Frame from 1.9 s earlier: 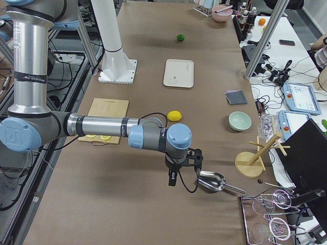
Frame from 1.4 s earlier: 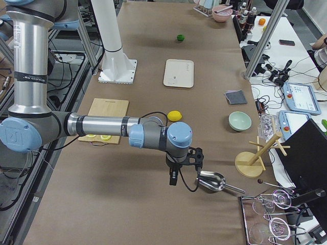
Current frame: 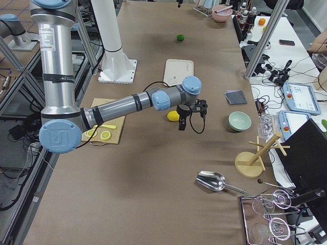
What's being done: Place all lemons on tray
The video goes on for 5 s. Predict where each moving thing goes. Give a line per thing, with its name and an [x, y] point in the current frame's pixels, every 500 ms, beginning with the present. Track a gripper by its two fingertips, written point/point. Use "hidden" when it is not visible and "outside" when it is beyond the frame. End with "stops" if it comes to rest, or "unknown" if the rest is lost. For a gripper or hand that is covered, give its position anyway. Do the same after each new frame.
yellow lemon: [174, 116] [174, 116] [174, 116] [174, 116] [174, 116] [174, 116] [176, 111] [180, 101] [185, 92] [186, 83] [185, 78]
green lime: [180, 38] [180, 38] [180, 38] [180, 38] [180, 38] [180, 38] [181, 35] [181, 29] [181, 24] [180, 16] [180, 11]
robot's left gripper: [175, 2]/[177, 8] [174, 15]/[176, 20] [177, 23]/[179, 28] [178, 28]/[179, 34] [179, 31]/[178, 36] [179, 33]/[178, 38] [178, 35]/[178, 39] [177, 35]/[177, 38] [179, 26]/[179, 28] [177, 13]/[178, 16] [176, 8]/[177, 11]
robot's right gripper: [181, 115]/[180, 129] [174, 112]/[175, 124] [174, 110]/[175, 122] [176, 108]/[177, 120] [176, 109]/[177, 120] [175, 111]/[176, 123] [174, 113]/[175, 122] [176, 107]/[177, 115] [183, 89]/[185, 97] [187, 80]/[188, 87] [184, 74]/[184, 81]

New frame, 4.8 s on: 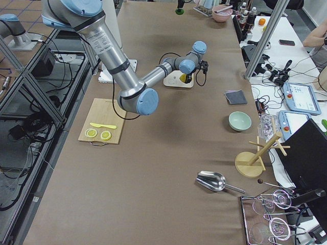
green lime: [179, 11] [181, 10] [182, 10] [182, 16] [182, 27] [182, 38] [183, 48] [184, 57] [183, 61] [182, 63] [180, 65]
robot's left gripper: [176, 10]/[177, 12] [176, 7]/[177, 9] [179, 9]/[180, 11] [178, 14]/[179, 17] [179, 22]/[180, 25] [177, 38]/[179, 41] [178, 49]/[180, 52] [181, 57]/[182, 60] [179, 61]/[180, 64] [177, 63]/[178, 67] [175, 58]/[178, 65]
robot's right gripper: [186, 76]/[186, 83] [183, 74]/[182, 81] [182, 76]/[182, 83] [189, 73]/[189, 83] [194, 78]/[195, 89] [183, 87]/[187, 100] [179, 105]/[186, 117] [183, 119]/[186, 133] [185, 128]/[186, 144] [182, 141]/[181, 158] [180, 152]/[179, 170]

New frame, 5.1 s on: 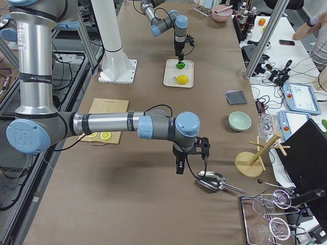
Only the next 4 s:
robot's left gripper: [175, 57]/[178, 64] [177, 40]/[178, 47] [181, 27]/[181, 33] [180, 19]/[180, 24] [174, 7]/[174, 12] outside/[171, 4] outside outside outside
robot's right gripper: [179, 152]/[179, 170] [180, 152]/[180, 170] [179, 151]/[179, 169] [179, 152]/[178, 170] [178, 153]/[177, 171] [177, 154]/[176, 172] [174, 155]/[173, 173] stops

